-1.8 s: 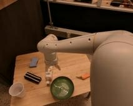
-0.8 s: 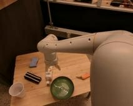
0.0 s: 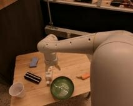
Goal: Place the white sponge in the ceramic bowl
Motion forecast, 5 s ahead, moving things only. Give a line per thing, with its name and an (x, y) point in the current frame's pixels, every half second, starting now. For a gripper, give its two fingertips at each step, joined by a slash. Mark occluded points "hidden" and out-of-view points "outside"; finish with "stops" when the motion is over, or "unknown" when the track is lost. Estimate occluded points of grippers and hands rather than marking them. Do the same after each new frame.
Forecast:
robot's right gripper: (46, 70)/(59, 68) (46, 70)/(59, 68) (46, 61)/(58, 61) (41, 52)/(51, 52) (39, 50)/(49, 50) (37, 50)/(48, 51) (34, 51)/(45, 51) (30, 54)/(41, 54) (27, 57)/(37, 56) (28, 60)/(38, 59) (29, 61)/(39, 60)

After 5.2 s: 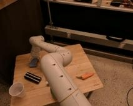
blue-gray sponge: (34, 62) (34, 62) (34, 62) (34, 62) (34, 62) (34, 62) (34, 62) (34, 62) (38, 62) (44, 65) (48, 71)
robot's right gripper: (29, 61)/(39, 60) (30, 60)/(40, 60) (29, 60)/(40, 59) (29, 60)/(39, 59) (28, 61)/(38, 60) (27, 63)/(38, 62) (31, 63)/(35, 62) (33, 63)/(34, 62) (40, 61)/(41, 61) (46, 62)/(48, 62) (50, 69)/(52, 69)

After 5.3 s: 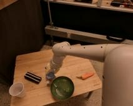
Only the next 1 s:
blue-gray sponge: (51, 75) (56, 82) (60, 87)
robot's right gripper: (52, 73)/(53, 73) (57, 80)/(59, 80) (57, 85)/(67, 85)

